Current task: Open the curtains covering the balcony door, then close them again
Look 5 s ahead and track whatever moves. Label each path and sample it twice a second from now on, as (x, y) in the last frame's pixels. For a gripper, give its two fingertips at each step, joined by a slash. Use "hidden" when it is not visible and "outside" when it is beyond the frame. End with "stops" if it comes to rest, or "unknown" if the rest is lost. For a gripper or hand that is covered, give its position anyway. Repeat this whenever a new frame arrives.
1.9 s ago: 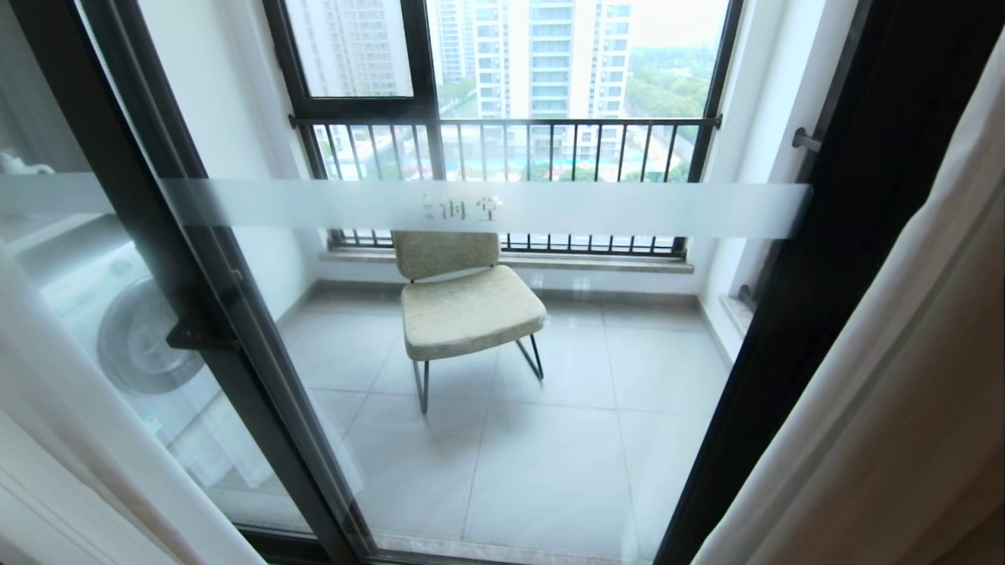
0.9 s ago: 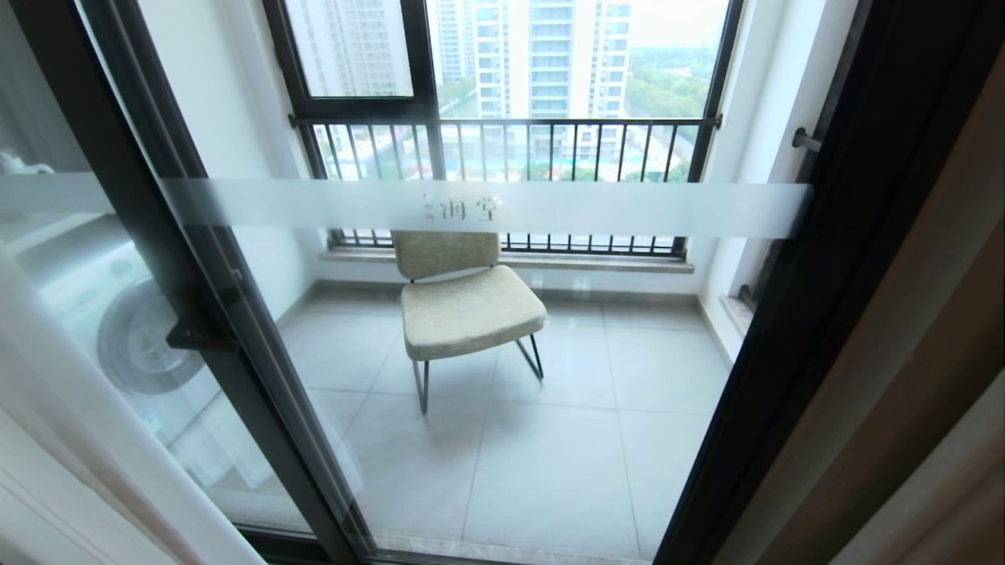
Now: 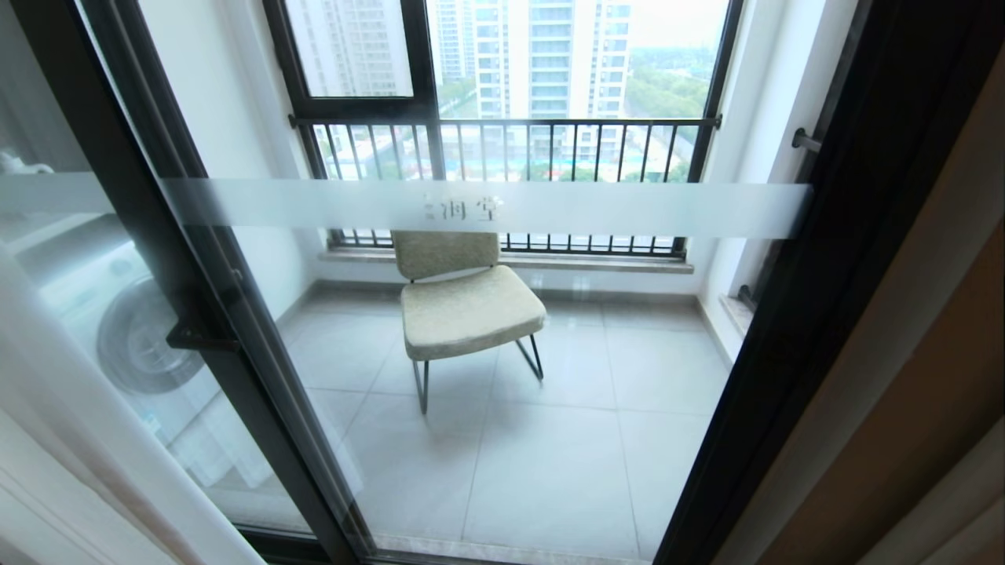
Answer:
white sheer curtain: (978, 524) (961, 499) (943, 475) (931, 458) stops

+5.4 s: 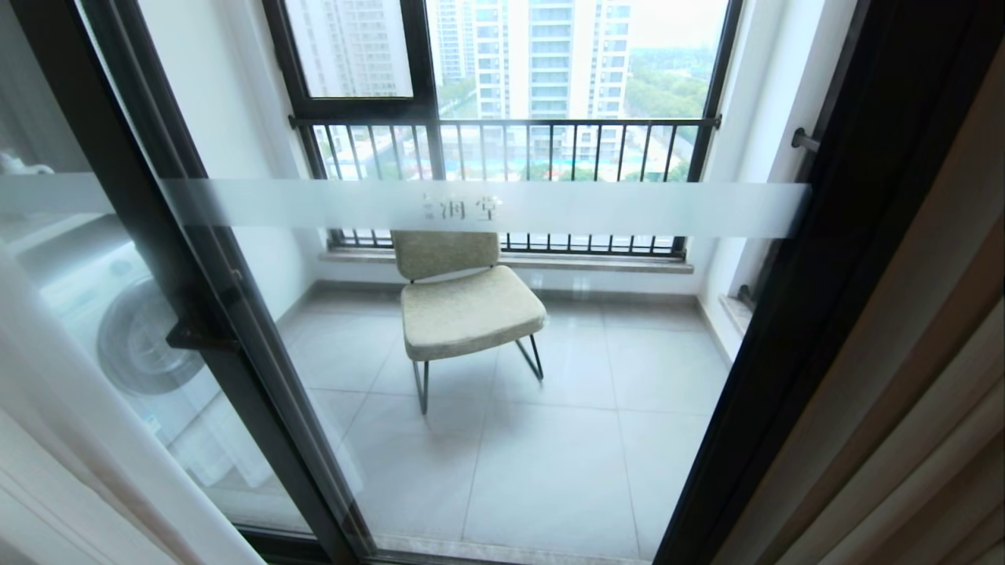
white sheer curtain: (931, 458) (931, 458) (931, 458) (931, 458) (931, 458) (931, 458) (935, 465) (951, 494) (971, 526) (991, 551) hidden
white sheer curtain: (83, 457) (83, 457) (83, 457) (83, 457) (83, 457) (83, 457) (89, 447) (101, 413) (117, 366) (141, 326) (172, 303)

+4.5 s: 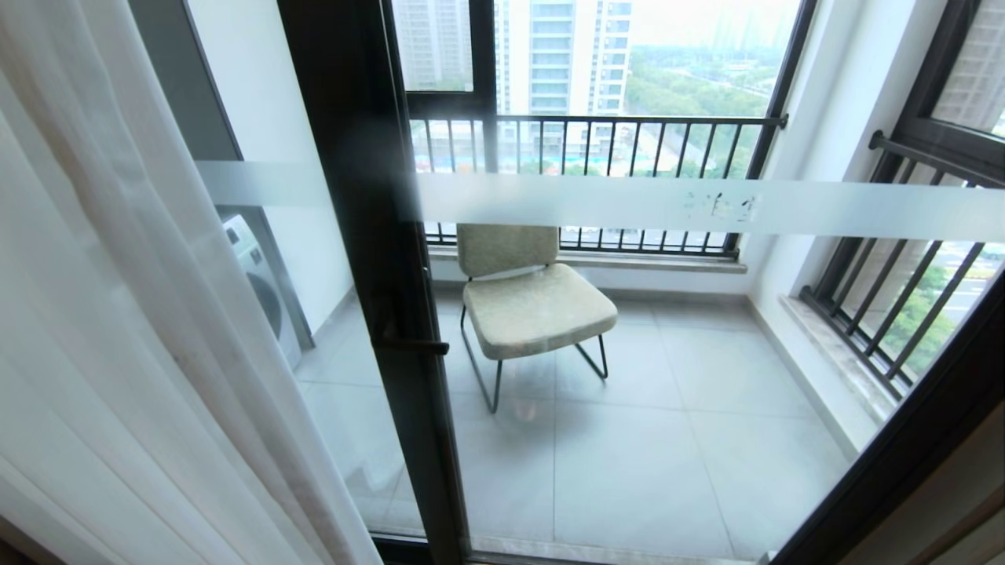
white sheer curtain: (143, 323) (174, 301) (208, 290) (245, 279) (254, 278) stops

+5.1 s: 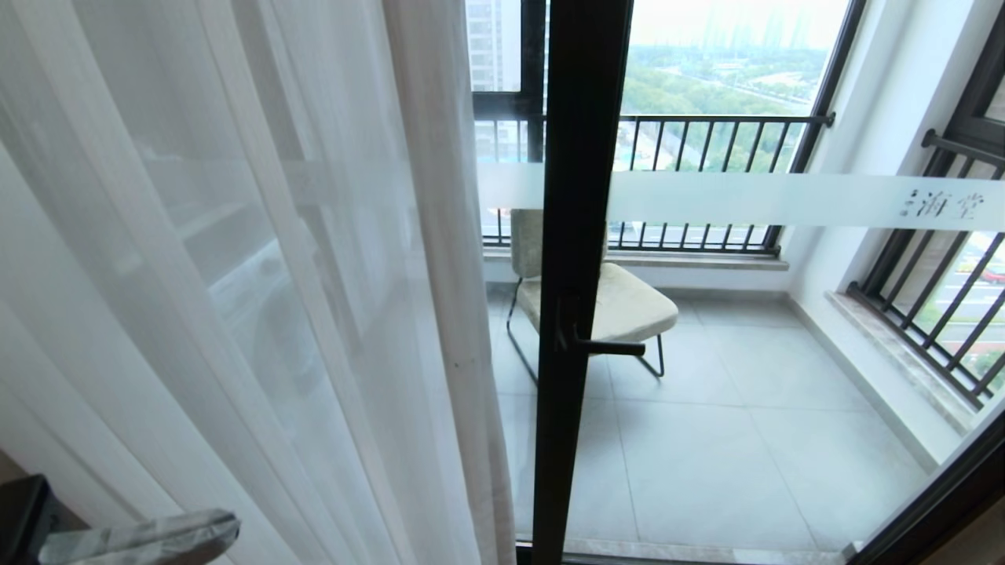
white sheer curtain: (254, 278) (254, 278) (254, 278) (254, 278) (254, 278) (254, 278) (253, 278) (251, 278) (236, 282) (215, 288) (191, 295)
left gripper: (239, 527)/(229, 516) (323, 389)/(316, 378) (380, 379)/(361, 352) (420, 335)/(382, 294) (453, 262)/(394, 231) (481, 222)/(410, 196) (490, 184)/(421, 163) (483, 160)/(432, 149) (433, 160)/(411, 152) (374, 152)/(364, 146) (307, 148)/(299, 142)

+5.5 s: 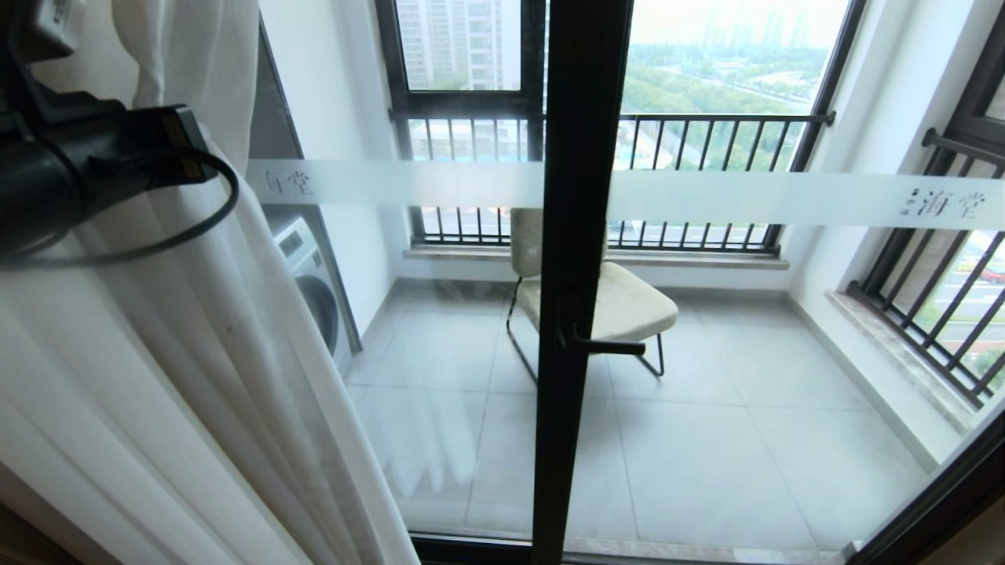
white sheer curtain: (168, 303) (162, 303) (163, 303) (174, 306) (176, 306) (181, 304) (188, 301) (194, 298) (198, 296) stops
left gripper: (242, 146)/(234, 140) (236, 160)/(228, 154) (236, 160)/(228, 154) (238, 166)/(231, 160) (230, 170)/(223, 164) (224, 170)/(216, 164) (217, 169)/(209, 163) (211, 167)/(203, 161) (208, 165)/(200, 159) (205, 163)/(197, 157) (201, 157)/(193, 150)

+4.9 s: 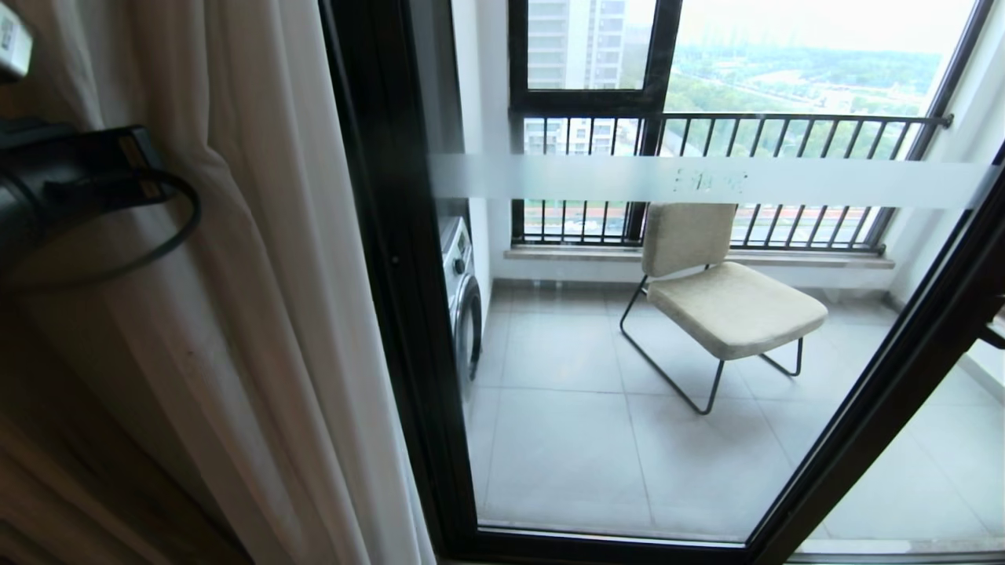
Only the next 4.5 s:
white sheer curtain: (206, 292) (210, 292) (198, 297) (177, 307) (141, 336) (109, 399) (89, 424) (87, 433) (97, 406) (104, 389)
left gripper: (203, 162)/(195, 155) (168, 130)/(160, 123) (85, 87)/(77, 81) outside outside outside outside outside outside outside

